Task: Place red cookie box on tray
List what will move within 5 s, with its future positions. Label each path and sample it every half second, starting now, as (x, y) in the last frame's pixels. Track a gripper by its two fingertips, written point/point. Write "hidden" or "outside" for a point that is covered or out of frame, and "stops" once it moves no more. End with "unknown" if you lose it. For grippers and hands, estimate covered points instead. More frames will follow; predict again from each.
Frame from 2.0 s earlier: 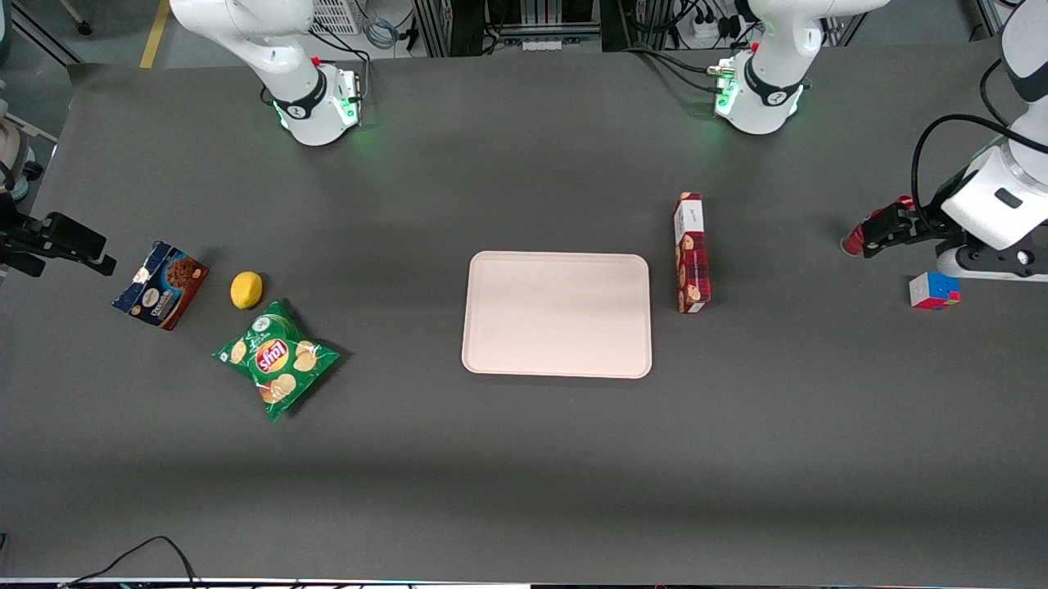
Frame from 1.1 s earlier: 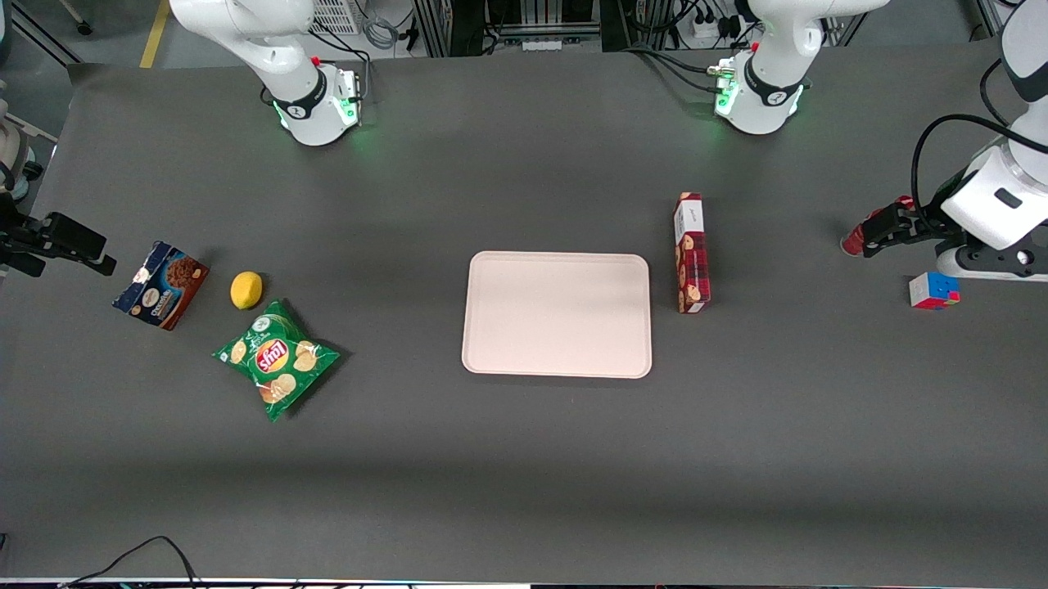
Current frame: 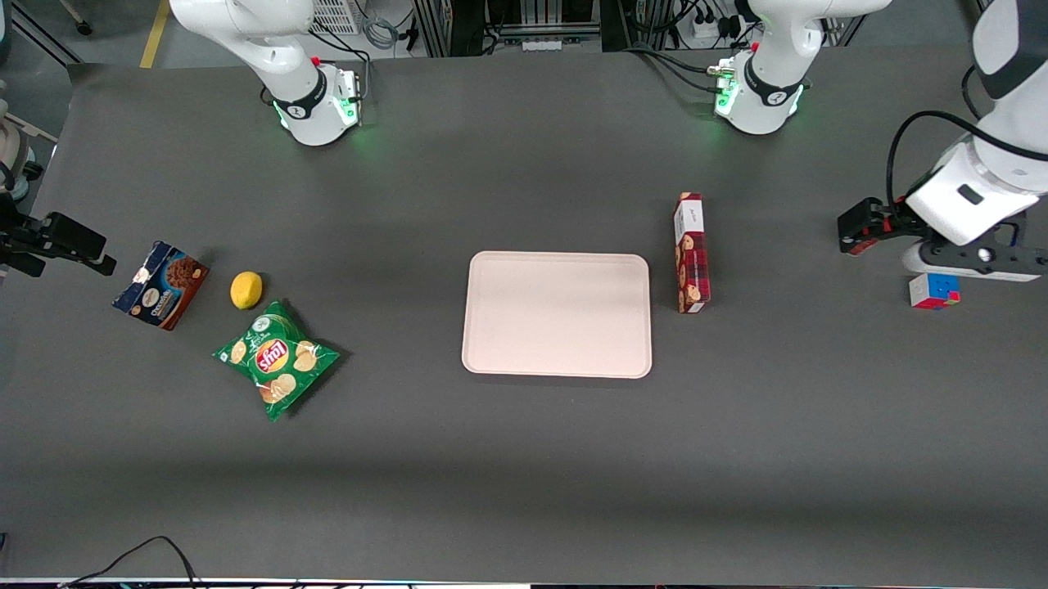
gripper: (845, 246)/(911, 251) (814, 233)/(879, 241) (777, 236)/(833, 239) (715, 229)/(765, 228) (701, 240)/(747, 240) (688, 246)/(732, 247) (676, 249)/(719, 251) (674, 250)/(715, 252) (678, 251)/(699, 252) (667, 248)/(681, 248) (686, 245)/(702, 245)

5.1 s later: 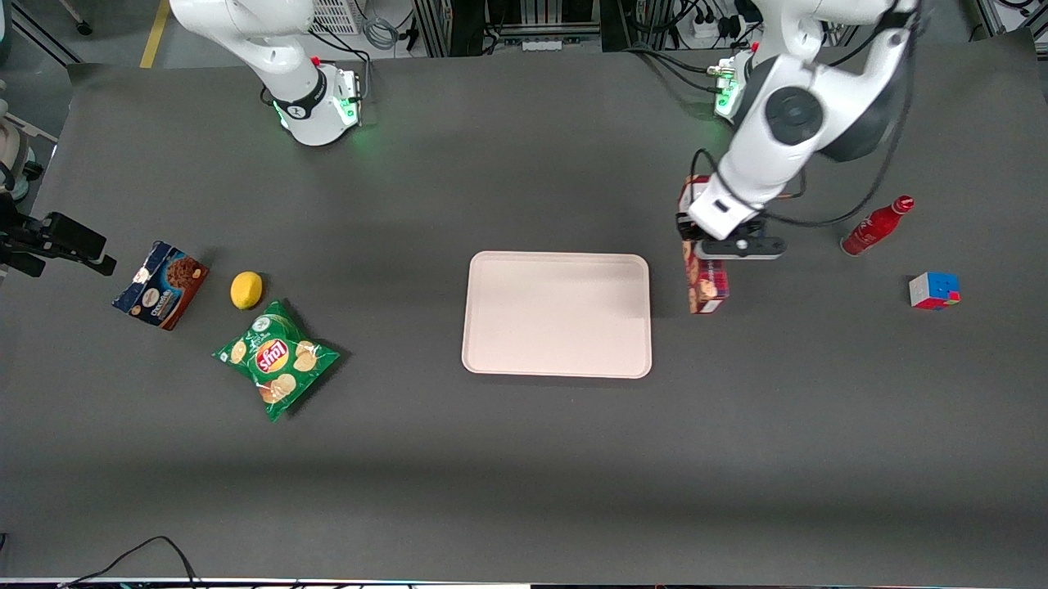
red cookie box: (704, 244) (727, 238) (691, 249) (625, 266) (611, 282) (610, 296) (611, 309) (611, 315) stops
gripper: (692, 244)/(709, 243) (725, 235)/(744, 234) (664, 246)/(682, 245) (608, 261)/(624, 261) (602, 283)/(617, 282) (601, 292)/(617, 292) (600, 305)/(615, 305) (598, 313)/(613, 312) (606, 320)/(621, 319) (606, 320)/(621, 319) (597, 319)/(632, 317)

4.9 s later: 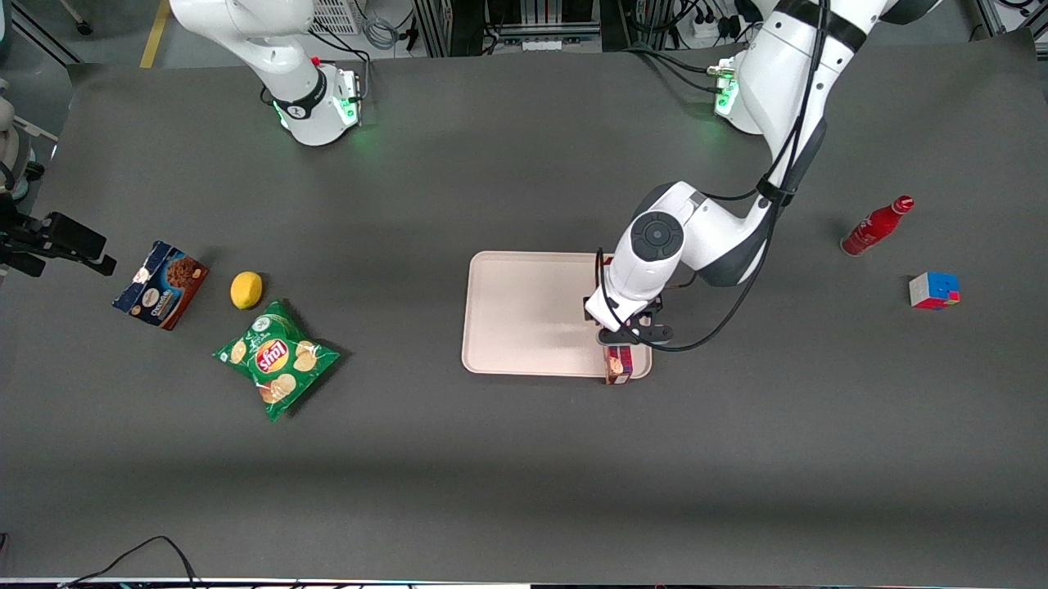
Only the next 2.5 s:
gripper: (599, 319)/(629, 318) (593, 318)/(636, 316) (599, 319)/(646, 321) (662, 265)/(720, 268) (834, 231)/(906, 240) (895, 234)/(969, 243)

